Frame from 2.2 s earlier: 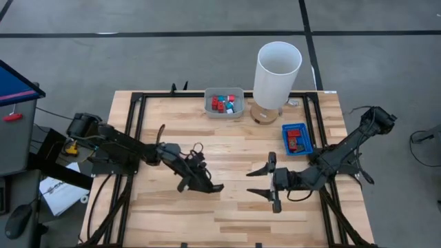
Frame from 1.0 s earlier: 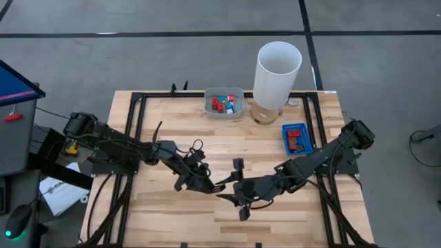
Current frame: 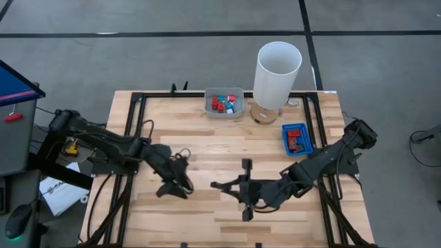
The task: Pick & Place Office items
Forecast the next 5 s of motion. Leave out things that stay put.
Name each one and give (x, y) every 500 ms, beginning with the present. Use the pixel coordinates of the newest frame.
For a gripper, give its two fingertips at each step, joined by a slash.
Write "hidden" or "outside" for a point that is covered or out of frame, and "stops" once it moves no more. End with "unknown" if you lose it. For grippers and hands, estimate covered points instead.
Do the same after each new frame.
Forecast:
small black item: (212, 185) (245, 157) (290, 135) (293, 139) hidden hidden hidden hidden hidden hidden hidden
robot's left gripper: (192, 192)/(188, 199) (175, 181)/(174, 189) (182, 180)/(180, 187) (185, 181)/(183, 188) (185, 180)/(183, 186) (186, 173)/(184, 182) (190, 138)/(189, 147) (174, 144)/(172, 151) (173, 151)/(171, 159) (174, 151)/(172, 159) (176, 146)/(175, 154)
robot's right gripper: (220, 188)/(220, 185) (247, 164)/(248, 161) (285, 138)/(287, 137) (295, 137)/(297, 137) (296, 135)/(300, 136) (273, 135)/(280, 134) (257, 139)/(261, 135) (256, 139)/(260, 135) (255, 137)/(259, 133) (250, 140)/(253, 136) (248, 140)/(252, 136)

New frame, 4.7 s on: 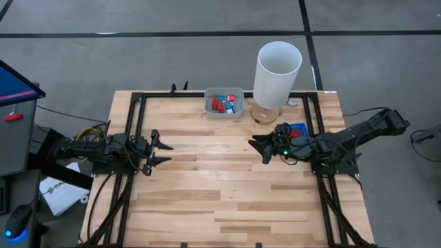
robot's right gripper: (249, 141)/(252, 137) (247, 141)/(251, 136) (223, 155)/(223, 149) (252, 159)/(249, 152) (271, 153)/(269, 145) (273, 149)/(273, 141) (275, 145)/(275, 138) stops

